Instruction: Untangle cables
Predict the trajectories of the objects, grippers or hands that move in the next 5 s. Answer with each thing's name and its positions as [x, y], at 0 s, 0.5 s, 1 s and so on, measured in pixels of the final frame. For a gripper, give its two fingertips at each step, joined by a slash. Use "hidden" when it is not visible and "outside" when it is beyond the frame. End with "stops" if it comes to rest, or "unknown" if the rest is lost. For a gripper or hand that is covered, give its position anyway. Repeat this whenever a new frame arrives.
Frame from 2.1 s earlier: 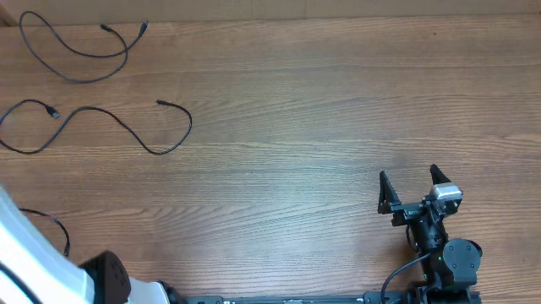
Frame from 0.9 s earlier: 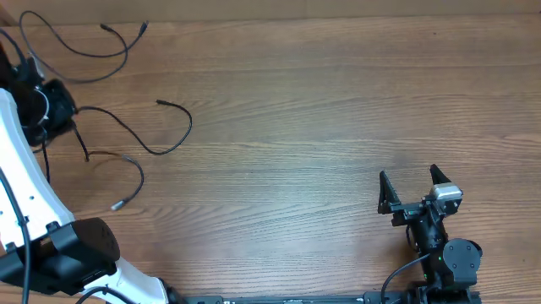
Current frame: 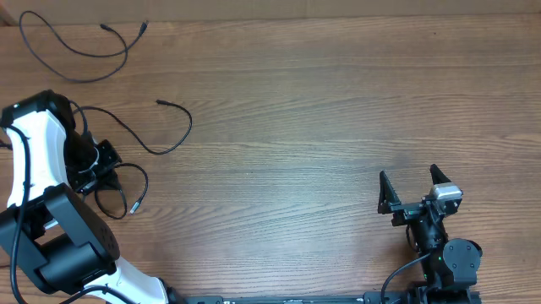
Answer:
black cable with silver plugs: [108, 189] [107, 189] [107, 199] [108, 209] [108, 212] [107, 205] [106, 199] [103, 192] [97, 186] [92, 180] [91, 184]
robot's left gripper: [120, 187]/[120, 187] [106, 194]/[140, 166] [50, 166]/[86, 132] [12, 256]/[29, 213] [82, 265]/[87, 224] [96, 275]/[101, 243] [94, 246]/[94, 245] [99, 206]/[99, 206] [99, 185]/[99, 185] [109, 189]/[109, 189] [96, 196]/[113, 182]

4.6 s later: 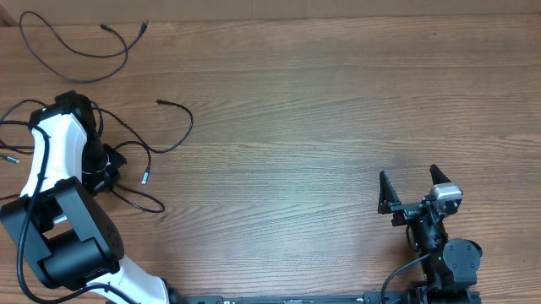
black cable with silver plugs: [91, 179] [91, 186] [91, 191] [91, 191] [92, 192] [93, 194] [94, 196] [95, 197] [93, 198] [90, 199] [90, 201]
robot's left gripper: [109, 192]/[110, 191] [90, 189]/[109, 174] [81, 183]/[110, 159] [42, 160]/[66, 132] outside/[17, 147] [11, 164]/[26, 146] [24, 175]/[24, 175] [25, 195]/[41, 179] [43, 149]/[59, 112] [158, 141]/[197, 116] [117, 195]/[169, 174]

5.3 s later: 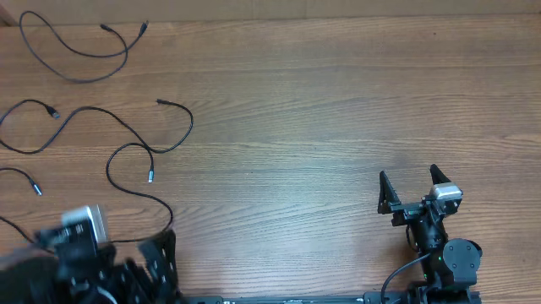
robot's left gripper: [119, 245]/[173, 231] [127, 257]/[179, 246] [128, 260]/[180, 249] [130, 267]/[181, 255] [129, 268]/[180, 255] [172, 203]/[215, 212] [190, 194]/[229, 208] [191, 184]/[230, 201] [188, 175]/[228, 193] [164, 178]/[206, 181] [153, 179]/[197, 179]

